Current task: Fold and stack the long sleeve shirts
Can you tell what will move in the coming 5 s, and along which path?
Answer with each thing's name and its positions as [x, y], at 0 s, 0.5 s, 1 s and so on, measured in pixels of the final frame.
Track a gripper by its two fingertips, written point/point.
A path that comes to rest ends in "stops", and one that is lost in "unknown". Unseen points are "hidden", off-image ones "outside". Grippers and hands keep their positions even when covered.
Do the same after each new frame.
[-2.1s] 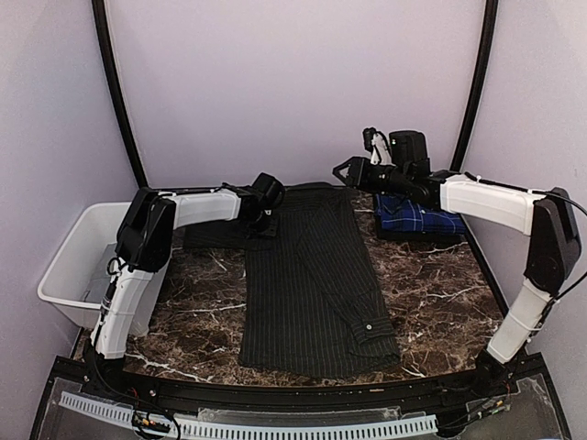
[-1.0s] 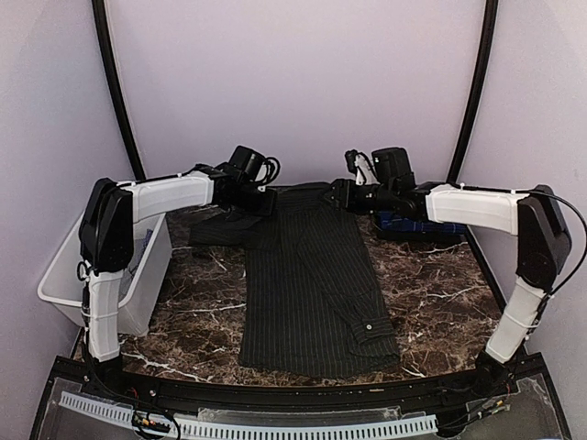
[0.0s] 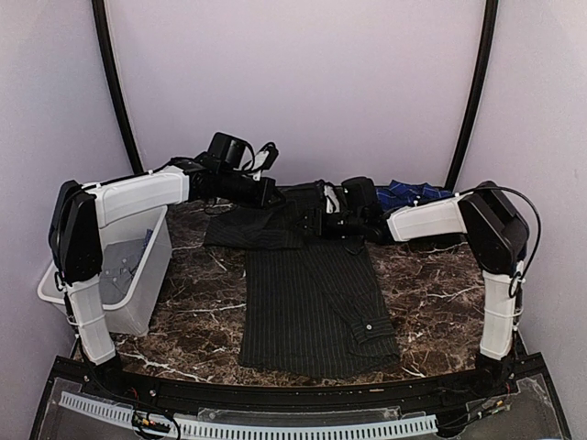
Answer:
left gripper: [284, 203]/[286, 201] [296, 211]/[298, 208] [322, 249]/[325, 245] [304, 242]/[308, 238] [285, 240]/[289, 236] [269, 248]/[274, 244] [263, 265]/[270, 259] [263, 271]/[272, 265] [262, 266]/[271, 259] [262, 254]/[271, 247] [264, 246]/[272, 239]
right gripper: [295, 222]/[301, 232] [303, 238]/[309, 245] [320, 256]/[324, 262] [318, 258]/[321, 262] [315, 257]/[318, 261] [309, 254]/[312, 258] [305, 251]/[306, 255] [306, 250]/[308, 254] [301, 250]/[305, 256] [294, 251]/[301, 262] [275, 264]/[282, 277]

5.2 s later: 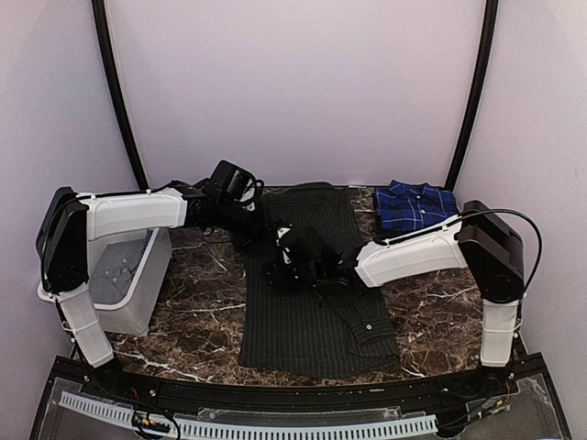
black pinstriped long sleeve shirt: [312, 283] [312, 283] [312, 283] [313, 283] [313, 283] [311, 284] [305, 284] [307, 277] [314, 270] [323, 269] [326, 269]
left gripper: [265, 243]/[272, 236] [277, 226]/[283, 221] [273, 241]/[279, 237] [242, 305]/[254, 302] [231, 345]/[243, 342] [231, 358]/[239, 356] [224, 347]/[227, 345] [233, 328]/[237, 326] [258, 324]/[262, 322] [279, 334]/[283, 331] [290, 338]/[294, 335]
right gripper: [264, 272]/[271, 286] [287, 247]/[291, 254] [312, 235]/[315, 237] [341, 244]/[345, 246] [354, 254]/[358, 255] [351, 262]/[355, 264] [337, 243]/[341, 245] [335, 180]/[337, 182] [361, 156]/[364, 159] [388, 149]/[391, 152] [392, 148]/[394, 151]

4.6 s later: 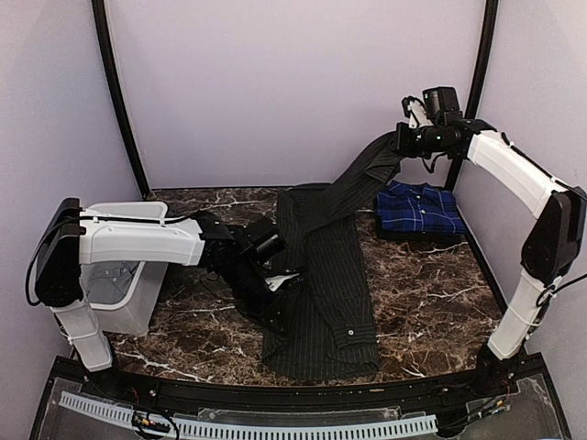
black pinstriped long sleeve shirt: [325, 269] [326, 269] [328, 265] [328, 265] [327, 274] [326, 285] [326, 286] [326, 283] [325, 287] stops
left gripper: [283, 335]/[286, 333] [292, 339]/[295, 336] [304, 341]/[308, 338] [311, 345]/[314, 342] [314, 349]/[317, 346] [314, 355]/[322, 351] [300, 311]/[309, 307] [292, 230]/[300, 225] [292, 227]/[299, 223] [285, 215]/[291, 209] [272, 251]/[280, 245]
right gripper: [392, 148]/[394, 151] [392, 148]/[394, 151] [390, 138]/[393, 140] [382, 137]/[385, 139] [365, 162]/[367, 165] [356, 201]/[359, 204] [354, 210]/[357, 213] [356, 188]/[358, 190] [332, 243]/[335, 246] [308, 261]/[312, 264] [303, 278]/[309, 282]

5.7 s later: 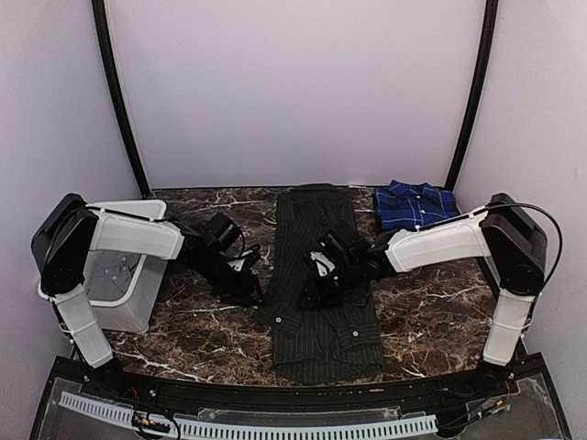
left gripper: [254, 307]/[263, 303] [256, 313]/[263, 310] [258, 314]/[263, 311] [263, 310]/[267, 308] [274, 307]/[278, 304] [282, 311]/[286, 308] [272, 321]/[279, 317] [272, 286]/[280, 283] [291, 247]/[299, 242] [311, 215]/[317, 208] [299, 218]/[306, 212]
right gripper: [298, 303]/[308, 309] [299, 302]/[309, 308] [299, 297]/[309, 302] [301, 292]/[311, 297] [312, 289]/[322, 294] [324, 293]/[334, 297] [326, 296]/[335, 300] [325, 242]/[334, 248] [326, 228]/[336, 234] [329, 234]/[339, 239] [333, 234]/[342, 239]

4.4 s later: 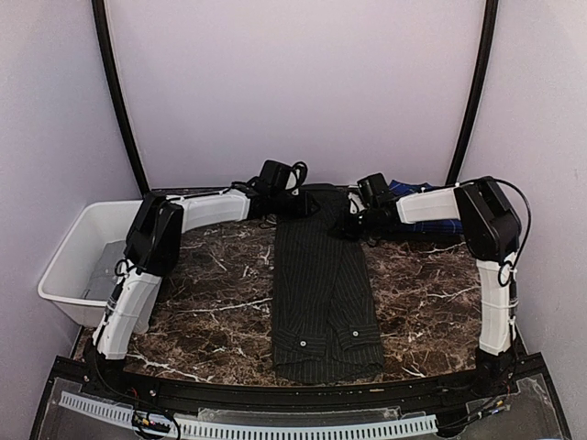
black pinstriped long sleeve shirt: [324, 289] [323, 288] [323, 288] [323, 288] [326, 286] [326, 286] [326, 286] [326, 286] [325, 286] [318, 284] [305, 284]
left gripper: [314, 214]/[320, 207] [298, 218]/[306, 212] [301, 218]/[308, 212] [299, 217]/[306, 211] [294, 210]/[301, 203] [290, 198]/[297, 192] [271, 251]/[280, 247] [272, 269]/[281, 266] [273, 269]/[280, 266] [265, 267]/[272, 264] [253, 266]/[260, 263]
right gripper: [328, 233]/[338, 238] [334, 239]/[343, 244] [330, 212]/[339, 218] [319, 235]/[328, 240] [329, 237]/[337, 242] [332, 222]/[340, 227] [340, 233]/[348, 239] [349, 242]/[357, 247] [351, 243]/[357, 247] [351, 247]/[357, 252] [345, 263]/[351, 268]

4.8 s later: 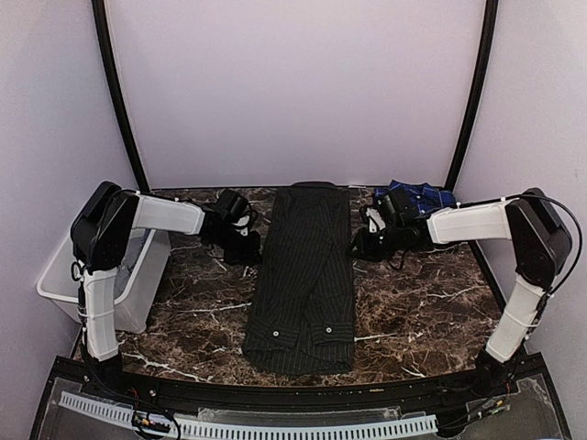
black pinstriped long sleeve shirt: [305, 283] [303, 286] [301, 289] [301, 289] [301, 289] [301, 289] [301, 289] [301, 287] [302, 281] [304, 250] [304, 243]
left gripper: [256, 264]/[262, 261] [246, 270]/[254, 266] [238, 281]/[248, 276] [238, 318]/[248, 313] [239, 340]/[250, 336] [244, 346]/[252, 341] [250, 343]/[254, 340] [254, 338]/[257, 336] [263, 319]/[265, 317] [260, 274]/[262, 272] [260, 263]/[262, 260]
right gripper: [347, 252]/[352, 257] [342, 285]/[349, 291] [339, 315]/[348, 322] [345, 329]/[353, 336] [346, 338]/[354, 345] [345, 341]/[352, 347] [346, 341]/[350, 346] [344, 336]/[347, 339] [337, 315]/[340, 318] [340, 264]/[342, 267] [341, 247]/[344, 250]

